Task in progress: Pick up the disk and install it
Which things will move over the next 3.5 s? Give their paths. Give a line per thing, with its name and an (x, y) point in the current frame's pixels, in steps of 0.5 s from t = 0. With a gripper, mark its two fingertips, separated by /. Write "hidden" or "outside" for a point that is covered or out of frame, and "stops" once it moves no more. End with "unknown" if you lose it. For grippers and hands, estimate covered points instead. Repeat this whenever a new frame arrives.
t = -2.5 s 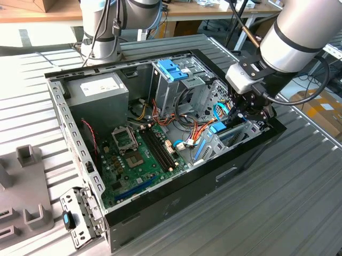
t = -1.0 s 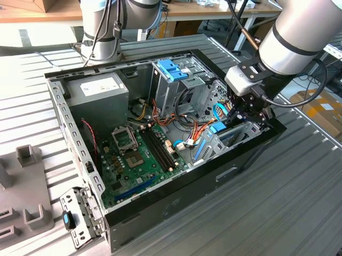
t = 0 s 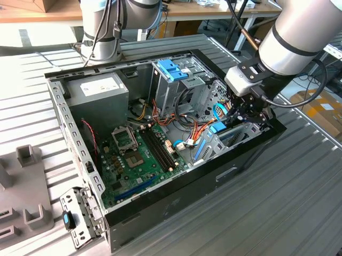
gripper: (233, 113)/(236, 118) (235, 109)/(239, 114) (235, 108)/(237, 110) (234, 111)/(235, 111) (234, 112)/(234, 112) (234, 112)/(234, 113) (236, 111)/(236, 111) (238, 109)/(238, 109)

